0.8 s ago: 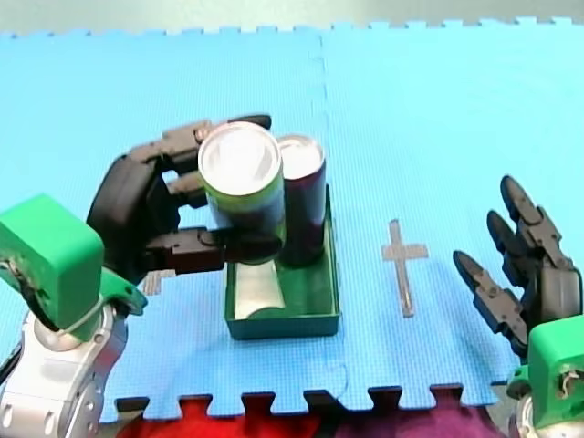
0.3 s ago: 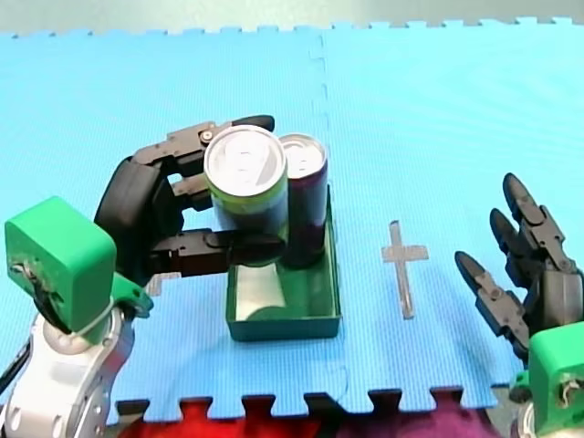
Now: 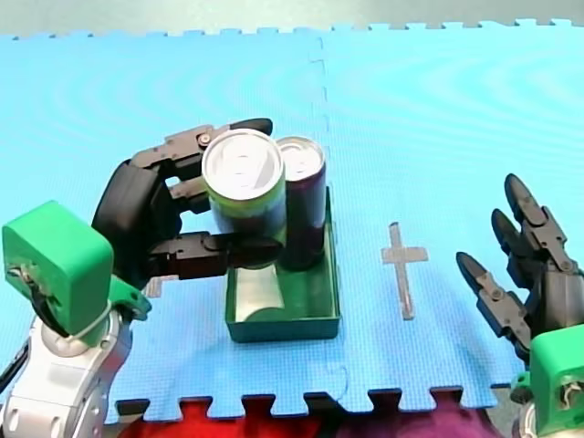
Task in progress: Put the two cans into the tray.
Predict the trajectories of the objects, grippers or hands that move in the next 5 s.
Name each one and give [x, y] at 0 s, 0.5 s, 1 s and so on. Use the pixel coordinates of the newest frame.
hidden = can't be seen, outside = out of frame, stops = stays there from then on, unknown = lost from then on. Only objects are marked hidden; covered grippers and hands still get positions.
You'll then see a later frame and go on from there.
green drink can: [246, 197] [243, 211] [239, 219] [239, 220] [240, 223] [243, 235] [246, 248] [246, 256] [242, 259] [239, 261] [255, 256]
robot's left hand: [282, 207] [277, 223] [273, 225] [274, 224] [274, 227] [277, 239] [278, 253] [276, 263] [272, 266] [269, 268] [266, 267]

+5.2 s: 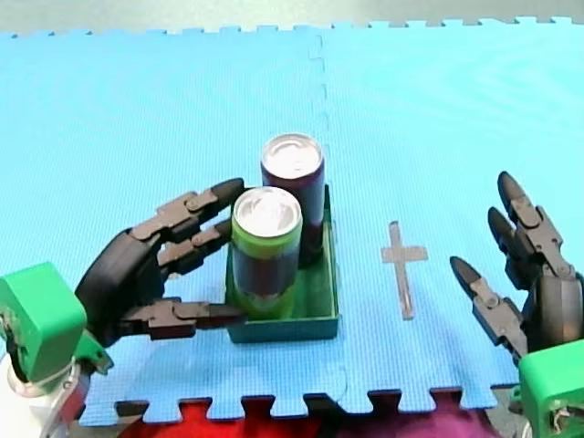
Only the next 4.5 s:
green drink can: [266, 254] [251, 261] stops
robot's left hand: [241, 267] [231, 269] [229, 274] [171, 262] [141, 240] [154, 231] [164, 226] [164, 225] [148, 227] [126, 228]
robot's right hand: [464, 240] [466, 240] [467, 240] [468, 241] [467, 243] [438, 246] [403, 241] [399, 233] [401, 233] [415, 236]

